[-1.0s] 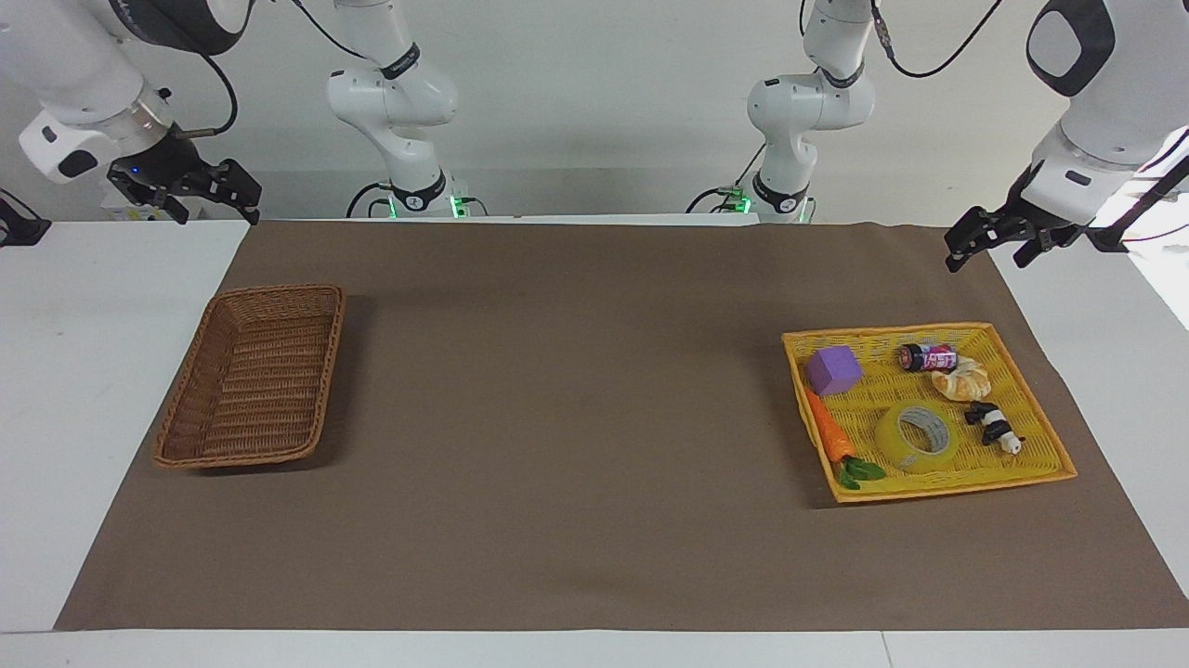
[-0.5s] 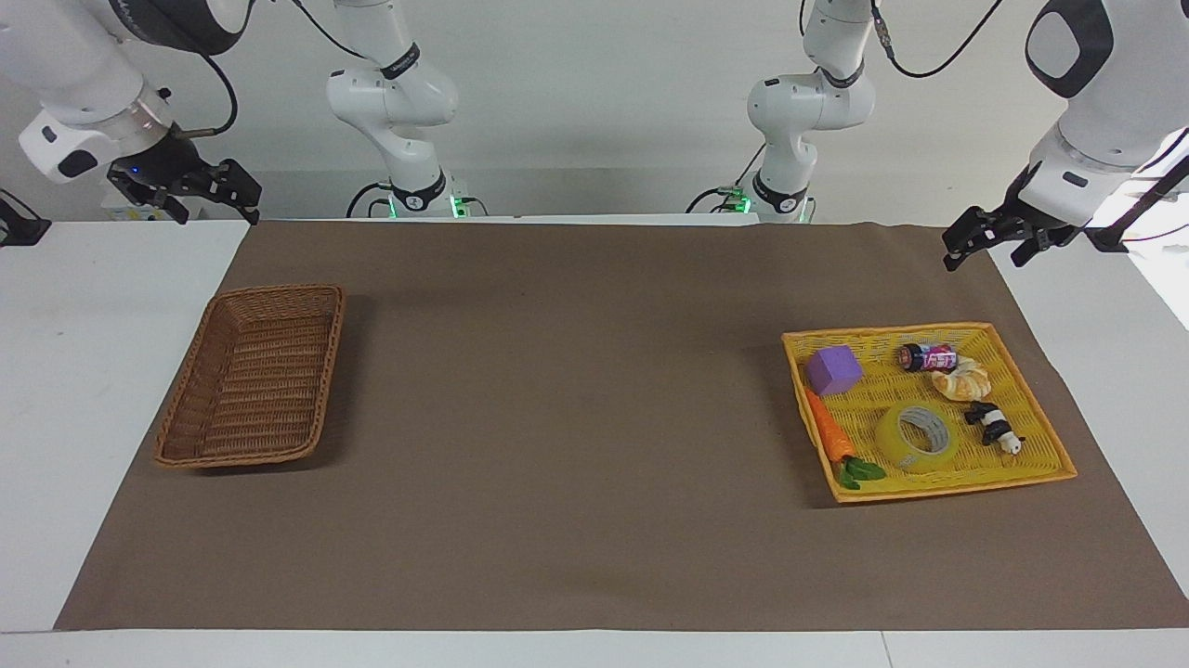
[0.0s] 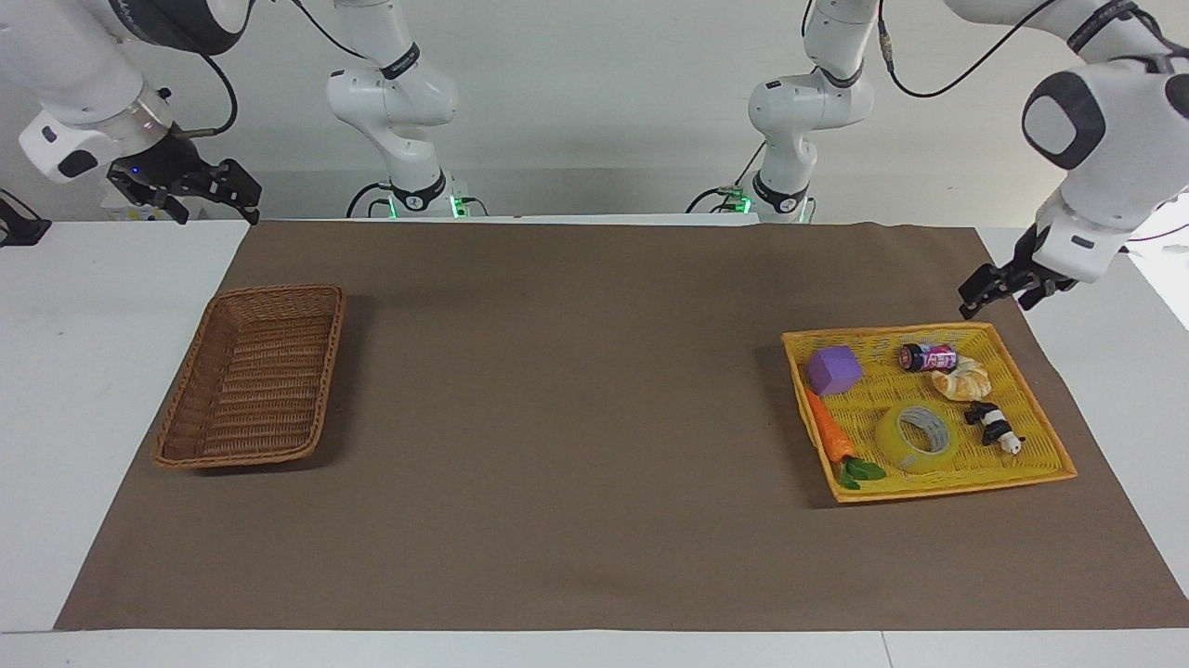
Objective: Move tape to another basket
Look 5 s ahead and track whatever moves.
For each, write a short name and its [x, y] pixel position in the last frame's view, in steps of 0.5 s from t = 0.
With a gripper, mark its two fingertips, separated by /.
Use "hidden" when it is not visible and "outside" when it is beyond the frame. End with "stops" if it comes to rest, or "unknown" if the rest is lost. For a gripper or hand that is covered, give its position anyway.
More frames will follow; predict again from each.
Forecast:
yellow tape roll: [916, 436] [916, 436] [916, 436] [916, 434] [920, 426] [844, 397] [705, 361] [658, 347] stops
robot's left gripper: [966, 323]/[1020, 314] [935, 415]/[981, 406] [937, 431]/[975, 423] [916, 431]/[950, 424] [925, 430]/[935, 428] [879, 401]/[888, 398] [682, 355]/[693, 352] [673, 353]/[684, 350] stops
robot's right gripper: [187, 219]/[253, 219] [187, 219]/[253, 219] [187, 219]/[253, 219] [187, 219]/[253, 219] [187, 219]/[253, 219] [186, 218]/[252, 219] [214, 230]/[277, 222] [381, 303]/[416, 276] [542, 353]/[559, 336] [608, 348]/[626, 333] [621, 346]/[643, 330]

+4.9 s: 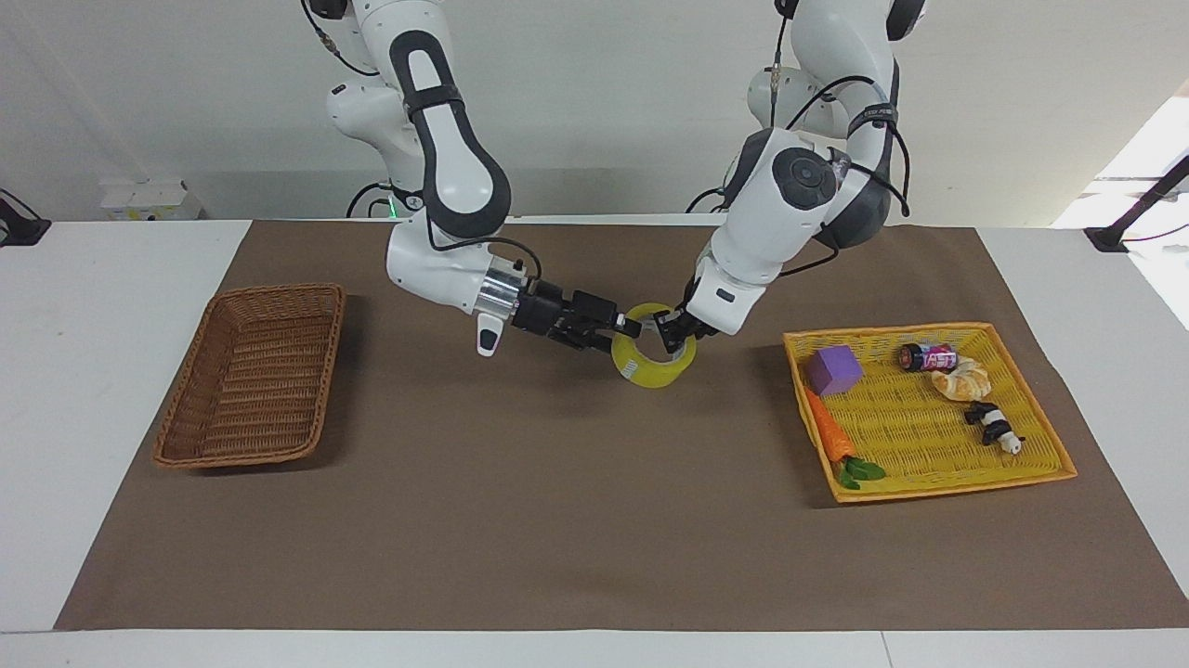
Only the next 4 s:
yellow tape roll: [654, 345] [652, 345] [636, 349] [549, 369] [393, 363] [280, 355] [274, 363] [265, 372] [259, 382]
robot's left gripper: [669, 352]/[680, 349] [668, 352]/[679, 349] [665, 348]/[679, 345] [763, 315]/[809, 303] [995, 292]/[1033, 282] [1019, 290]/[1064, 274] [995, 272]/[1051, 258] [963, 253]/[1023, 243] [962, 234]/[1024, 225]
robot's right gripper: [618, 347]/[639, 332] [632, 346]/[644, 336] [629, 347]/[642, 337] [584, 363]/[597, 354] [367, 363]/[375, 351] [244, 353]/[252, 340] [261, 362]/[271, 350] [237, 372]/[258, 351] [176, 354]/[233, 330]

